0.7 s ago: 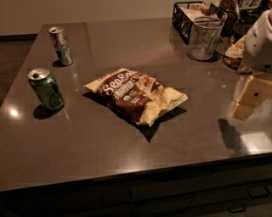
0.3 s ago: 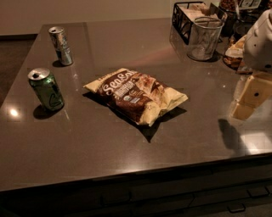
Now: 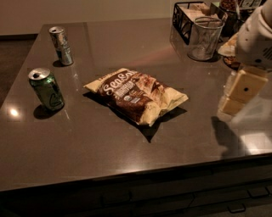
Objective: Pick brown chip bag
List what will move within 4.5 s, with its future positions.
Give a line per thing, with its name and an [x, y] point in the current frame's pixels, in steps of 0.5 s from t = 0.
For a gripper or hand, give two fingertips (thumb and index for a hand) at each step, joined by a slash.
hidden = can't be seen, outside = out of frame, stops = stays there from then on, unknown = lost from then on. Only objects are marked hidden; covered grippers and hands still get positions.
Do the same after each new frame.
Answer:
brown chip bag: [136, 96] [136, 96] [136, 96] [136, 96] [136, 96] [136, 96] [136, 95] [135, 93] [137, 84] [140, 75]
robot gripper: [224, 119]/[222, 102] [189, 112]/[190, 97] [159, 106]/[164, 92] [138, 105]/[148, 90] [127, 106]/[140, 91] [122, 108]/[138, 92] [123, 107]/[136, 94] [128, 102]/[135, 95] [133, 87]/[139, 82] [137, 76]/[143, 71]
human hand: outside outside outside outside outside [53, 14]/[54, 20] [36, 9]/[34, 14] [14, 3]/[11, 6] outside outside

